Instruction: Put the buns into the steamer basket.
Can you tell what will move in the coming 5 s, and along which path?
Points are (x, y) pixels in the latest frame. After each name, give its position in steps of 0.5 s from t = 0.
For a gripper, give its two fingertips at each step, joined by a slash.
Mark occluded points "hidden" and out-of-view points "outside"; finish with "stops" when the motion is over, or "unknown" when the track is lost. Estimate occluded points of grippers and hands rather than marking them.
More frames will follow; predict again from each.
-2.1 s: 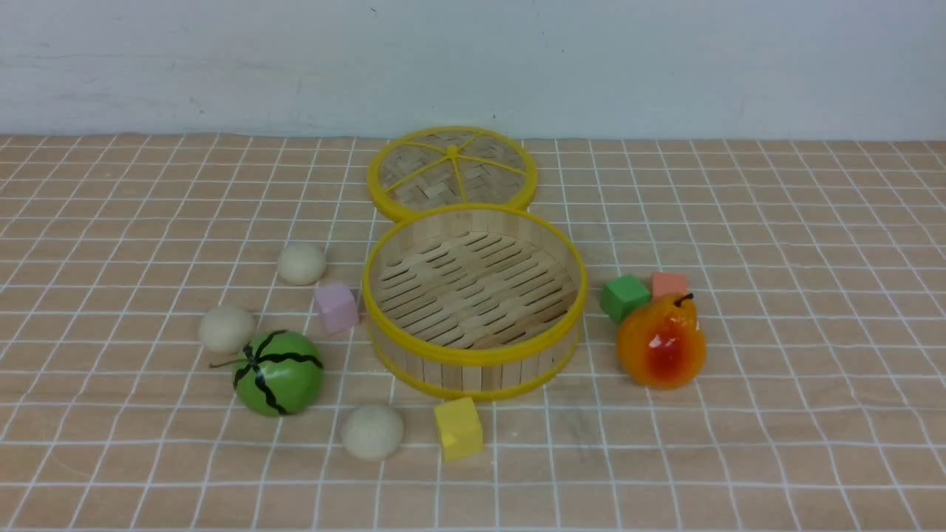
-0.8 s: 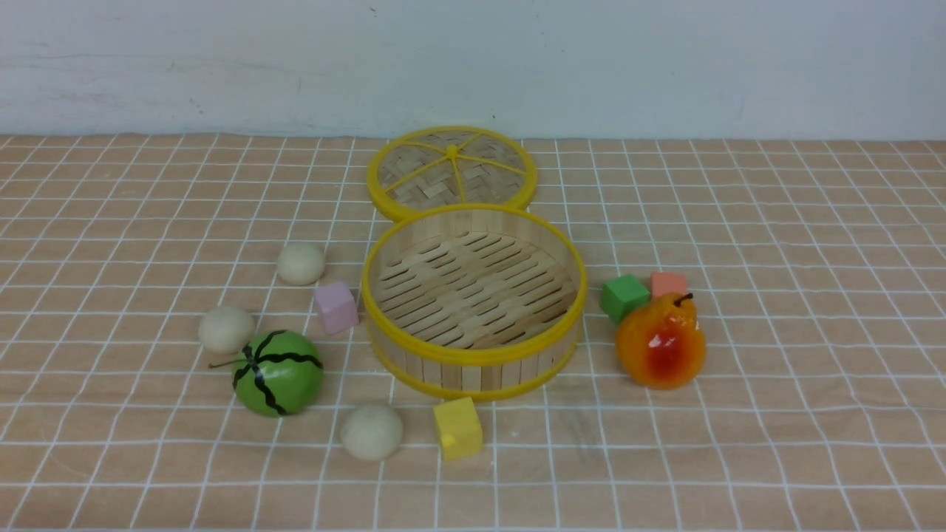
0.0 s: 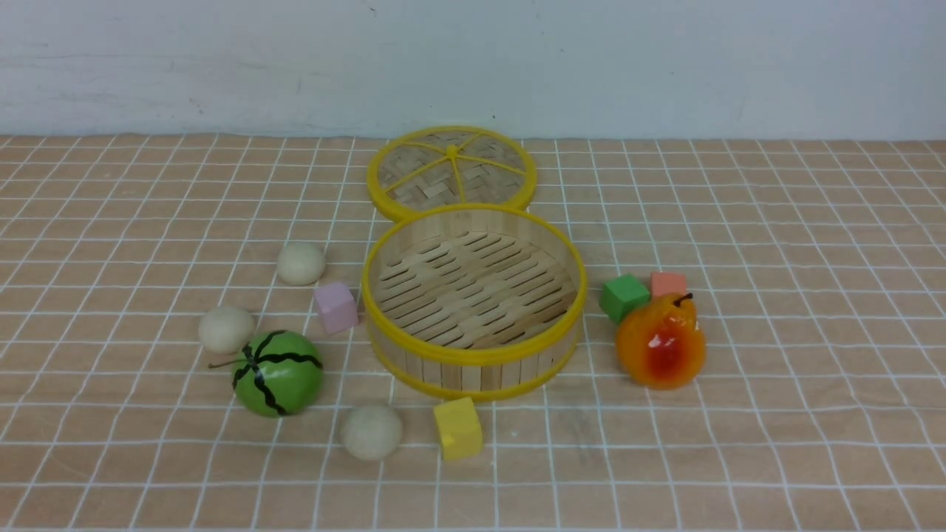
white bun: (226, 330) (226, 330) (226, 330) (227, 330) (227, 331) (221, 294) (290, 230) (462, 225) (504, 287) (500, 312) (502, 312)
robot's left gripper: outside outside (102, 321)/(128, 311) (200, 280)/(228, 277) (221, 313)/(248, 310) (233, 309)/(233, 309) (268, 163)/(268, 163) (480, 193)/(480, 193) (520, 280)/(522, 280) (487, 282)/(536, 281) (330, 256)/(407, 267)

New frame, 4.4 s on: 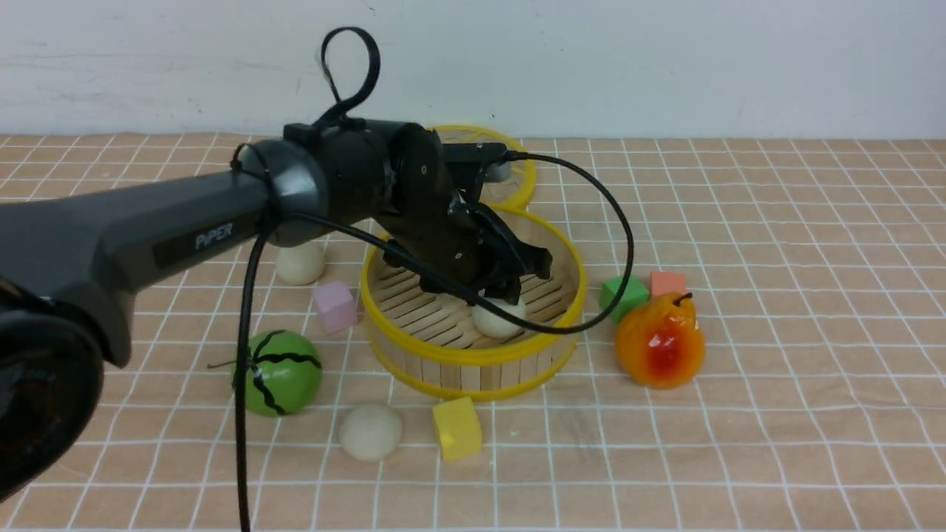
white bun: (371, 432) (371, 432) (371, 432) (371, 432) (370, 433) (367, 437) (371, 415) (420, 293) (427, 295) (424, 307) (423, 303)
robot's left gripper: (496, 288)/(535, 287) (366, 243)/(440, 253) (342, 345)/(418, 348) (364, 375)/(423, 381) (377, 388)/(404, 391) (365, 422)/(392, 426) (391, 433)/(391, 433) (442, 245)/(442, 245) (439, 302)/(442, 303) (431, 308)/(469, 312) (410, 217)/(452, 222)

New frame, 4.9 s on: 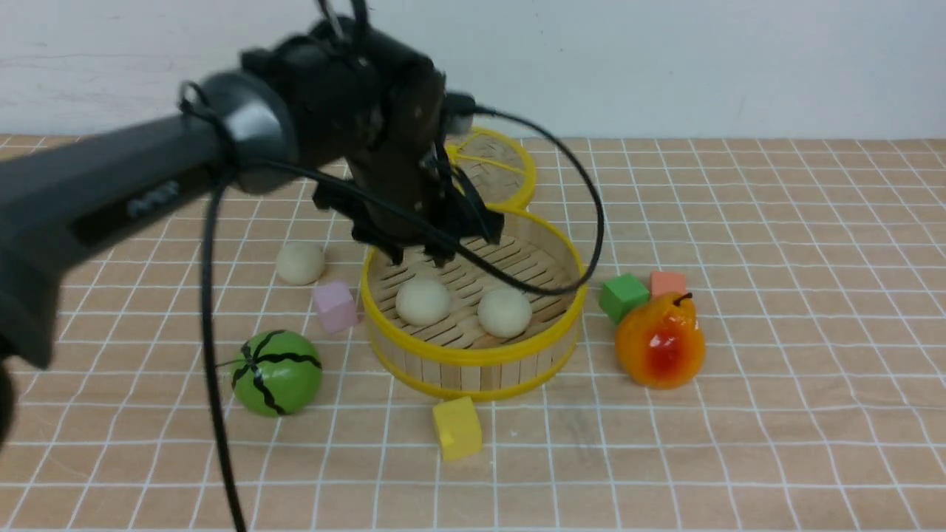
white bun: (300, 263) (300, 263) (300, 263) (300, 263) (298, 263) (336, 264) (401, 265) (453, 266) stops
robot's left gripper: (422, 251)/(464, 256) (286, 149)/(326, 146) (284, 199)/(319, 196) (292, 231)/(326, 228) (308, 239)/(312, 239) (327, 166)/(327, 166) (456, 212)/(460, 211) (430, 207)/(480, 198) outside outside outside

